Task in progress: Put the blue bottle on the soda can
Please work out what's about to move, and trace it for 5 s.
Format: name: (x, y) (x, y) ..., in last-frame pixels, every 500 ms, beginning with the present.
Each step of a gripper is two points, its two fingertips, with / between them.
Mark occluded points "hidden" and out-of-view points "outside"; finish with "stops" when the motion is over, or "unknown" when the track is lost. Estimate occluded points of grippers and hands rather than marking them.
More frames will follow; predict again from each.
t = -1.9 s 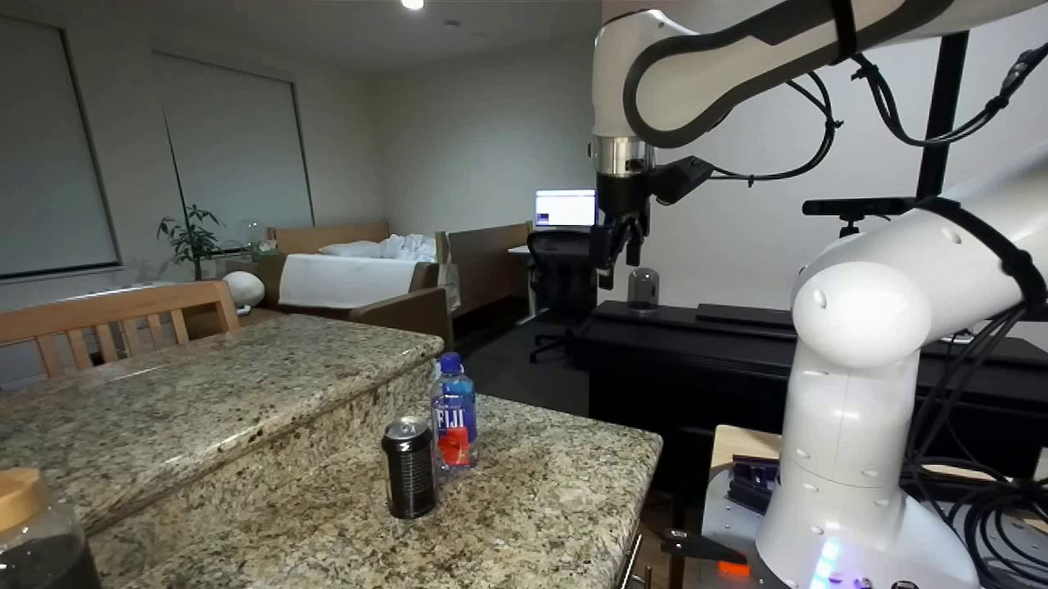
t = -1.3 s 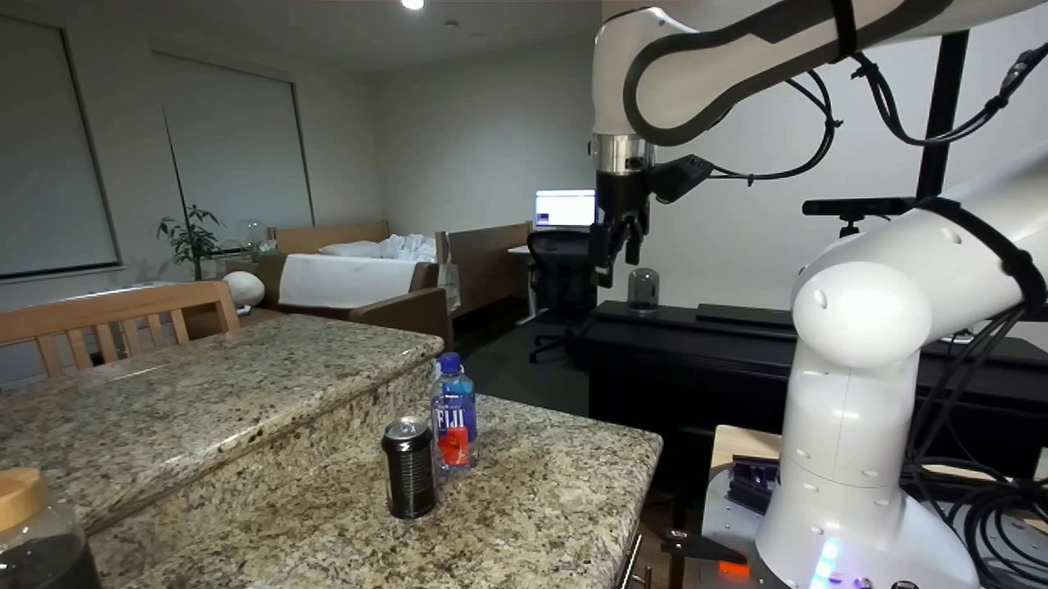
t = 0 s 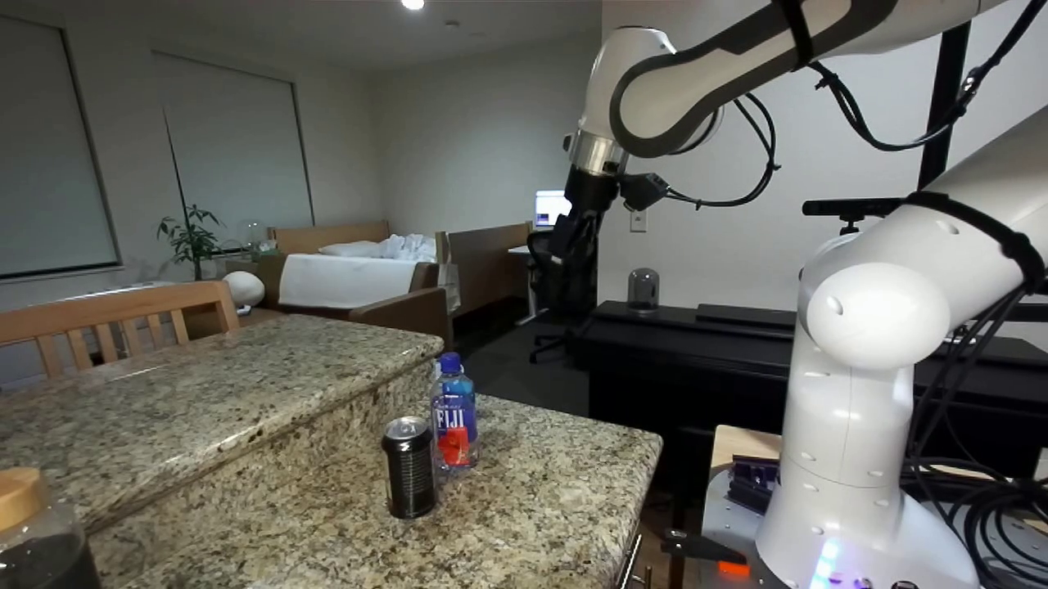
gripper: (577, 262)/(555, 276) (577, 262)/(555, 276) (579, 262)/(557, 275) (558, 274)/(543, 283) (511, 312)/(496, 328) (506, 312)/(490, 329) (469, 340)/(449, 362) (450, 354)/(422, 380) (444, 366)/(421, 385) (446, 377)/(437, 383) (449, 379)/(445, 381)

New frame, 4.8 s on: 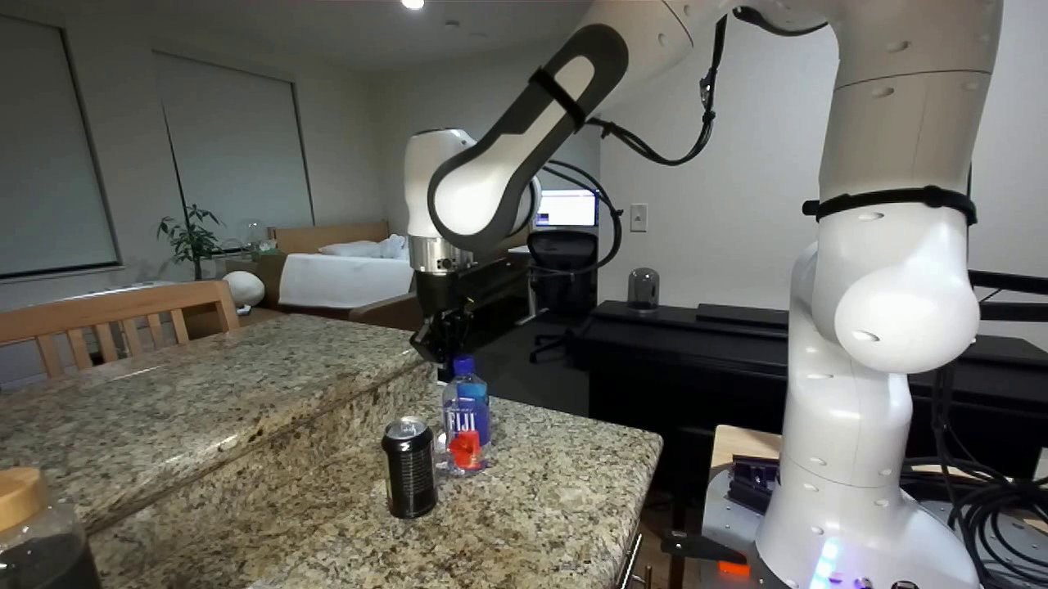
gripper: (448, 379)/(446, 381) (450, 374)/(437, 384) (475, 363)/(448, 385) (493, 361)/(464, 386) (483, 373)/(468, 386) (473, 373)/(468, 379) (474, 373)/(468, 379) (480, 356)/(460, 375) (483, 351)/(458, 373) (471, 363)/(459, 373) (468, 362)/(457, 372)

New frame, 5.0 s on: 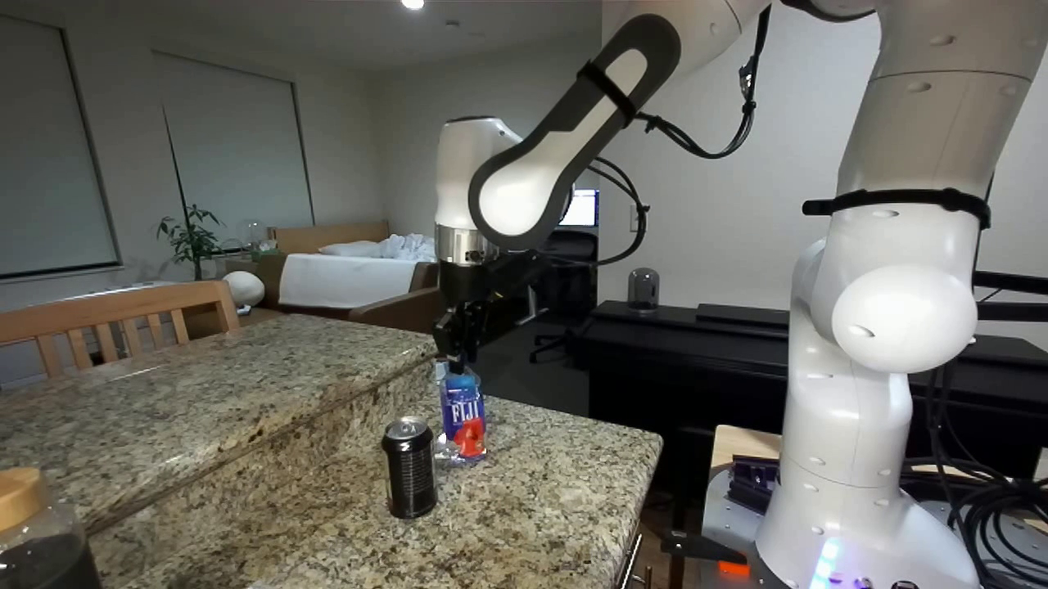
blue Fiji water bottle: (462, 407) (456, 394) (449, 380) (445, 369) (445, 362) (432, 349) (422, 342) (414, 348) (408, 359) (404, 370) (401, 371)
gripper: (468, 362)/(457, 372) (462, 360)/(451, 370) (461, 339)/(450, 348) (450, 307)/(438, 315) (450, 303)/(438, 311) (441, 292)/(428, 301) (429, 282)/(416, 290) (423, 286)/(409, 294) (416, 294)/(402, 302) (411, 307)/(397, 315) (408, 310)/(394, 318)

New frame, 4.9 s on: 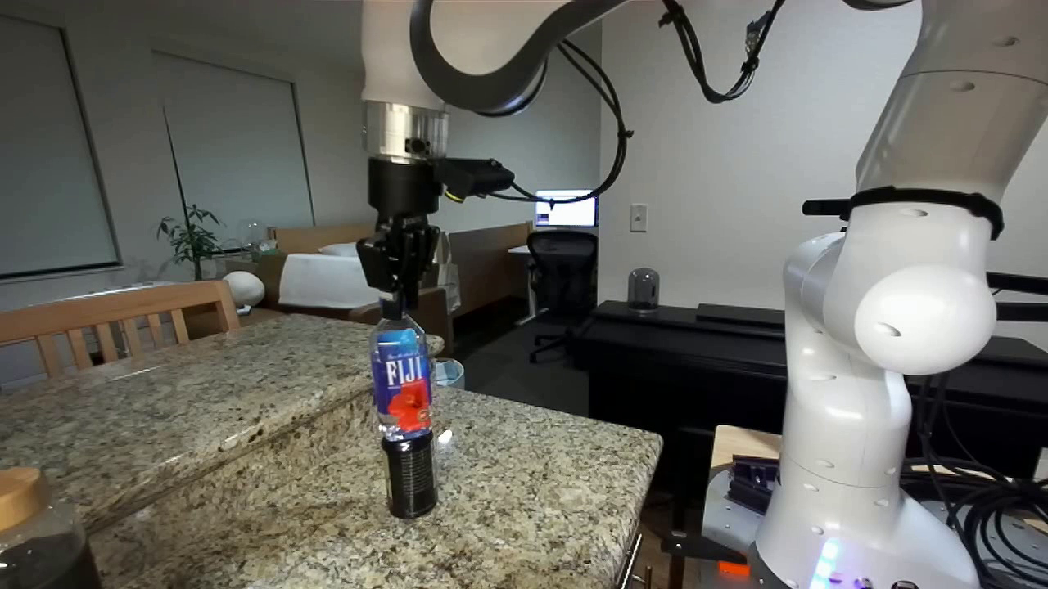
gripper: (408, 310)/(394, 318) (408, 309)/(394, 318) (407, 307)/(392, 316) (407, 307)/(393, 316) (408, 307)/(394, 316) (408, 308)/(394, 317) (412, 296)/(383, 312) (412, 283)/(372, 303) (415, 242)/(373, 256) (463, 212)/(422, 219) (504, 243)/(466, 251)

